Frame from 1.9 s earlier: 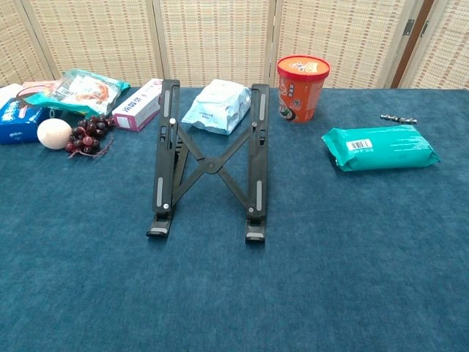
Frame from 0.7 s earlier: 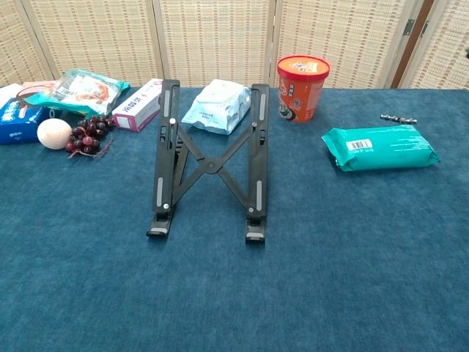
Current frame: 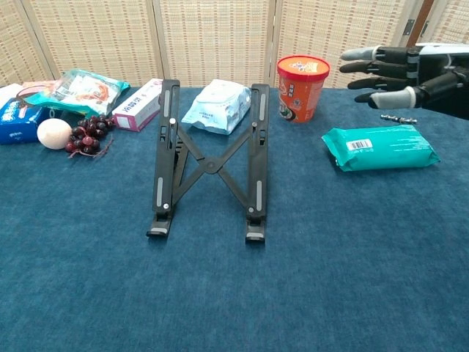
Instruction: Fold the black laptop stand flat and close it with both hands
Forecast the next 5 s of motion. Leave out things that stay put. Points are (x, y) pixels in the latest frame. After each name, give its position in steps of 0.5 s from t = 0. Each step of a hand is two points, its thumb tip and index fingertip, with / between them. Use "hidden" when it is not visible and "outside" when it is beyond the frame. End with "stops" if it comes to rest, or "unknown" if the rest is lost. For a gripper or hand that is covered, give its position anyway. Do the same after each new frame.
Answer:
black laptop stand: (210, 161) (210, 161) (210, 161) (203, 163) (197, 163) (193, 165) (191, 171) stops
right robot hand: (369, 100)/(340, 56) (310, 70)/(295, 46) (271, 76)/(264, 63) (253, 86)/(244, 72) (257, 72)/(231, 52) (284, 77)/(231, 38) (302, 96)/(235, 44) (305, 102)/(239, 46) (278, 131)/(231, 78) (252, 145)/(215, 100) (248, 176)/(211, 132)

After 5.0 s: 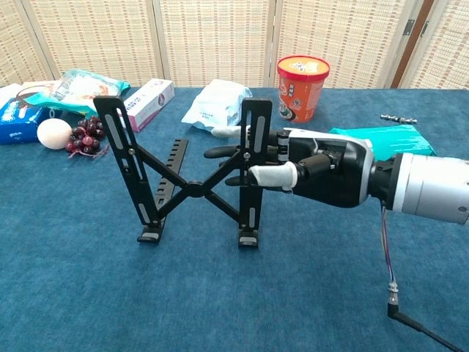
left robot hand: outside outside outside (1, 183)/(60, 111) (59, 163)/(121, 116) (113, 155)/(163, 123) (123, 156)/(170, 127) (106, 129)/(162, 101) (36, 99)/(98, 65) (0, 103)/(59, 48) (0, 106)/(47, 45)
right robot hand: (248, 176)/(211, 132) (256, 173)/(220, 127) (357, 114)/(303, 49) (450, 59)/(399, 8) (468, 42)/(444, 0) (468, 49)/(454, 0) (468, 61)/(453, 0) (468, 92)/(418, 0) (367, 148)/(312, 62) (261, 153)/(234, 79) (235, 134)/(230, 75)

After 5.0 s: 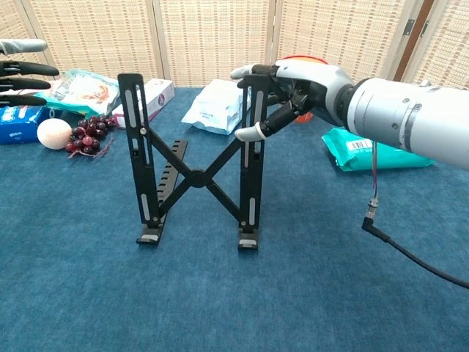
black laptop stand: (194, 166) (204, 191) (204, 191) (204, 191) (204, 191) (204, 191) (204, 191) (204, 191) (203, 191) (200, 190) (199, 188)
left robot hand: (0, 106)/(47, 45) (15, 122)/(60, 59) (75, 175)/(114, 102) (119, 184)/(152, 117) (138, 186)/(169, 120) (138, 186)/(166, 123) (139, 189)/(164, 126) (146, 189)/(168, 128) (147, 190)/(168, 128) (154, 191)/(172, 130) (159, 193)/(178, 131)
right robot hand: (235, 134)/(230, 75) (273, 95)/(265, 26) (334, 133)/(303, 49) (321, 174)/(284, 98) (293, 188)/(254, 115) (282, 196)/(246, 125) (271, 202)/(237, 132) (265, 202)/(230, 133) (256, 205)/(221, 137) (248, 204)/(212, 136) (239, 200)/(204, 131)

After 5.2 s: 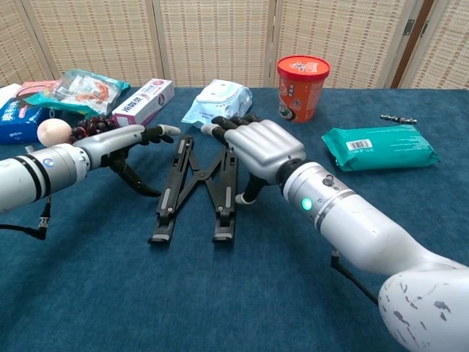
black laptop stand: (199, 188) (198, 188) (197, 189) (197, 189) (197, 189) (197, 189) (197, 189) (193, 188) (189, 188) (186, 187) (186, 186)
left robot hand: (161, 194)/(180, 132) (155, 189)/(174, 126) (136, 173)/(154, 108) (95, 159)/(112, 91) (71, 155)/(86, 86) (63, 155)/(76, 86) (57, 155)/(69, 88) (56, 156)/(68, 88) (57, 156)/(69, 89) stops
right robot hand: (235, 199)/(201, 129) (236, 193)/(198, 123) (247, 183)/(200, 114) (259, 189)/(190, 142) (254, 198)/(177, 169) (235, 204)/(158, 180) (232, 209)/(156, 188) (227, 210)/(151, 191) (213, 210)/(143, 188) (203, 205)/(139, 184) (197, 199)/(137, 177)

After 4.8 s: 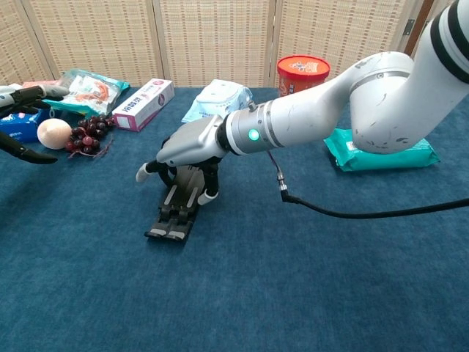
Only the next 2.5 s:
left robot hand: (57, 160)/(69, 92) (59, 159)/(71, 91) (40, 152)/(53, 81) (0, 136)/(4, 70) outside outside
right robot hand: (199, 202)/(138, 180) (194, 194)/(136, 171) (253, 149)/(200, 107) (413, 108)/(380, 41) outside outside

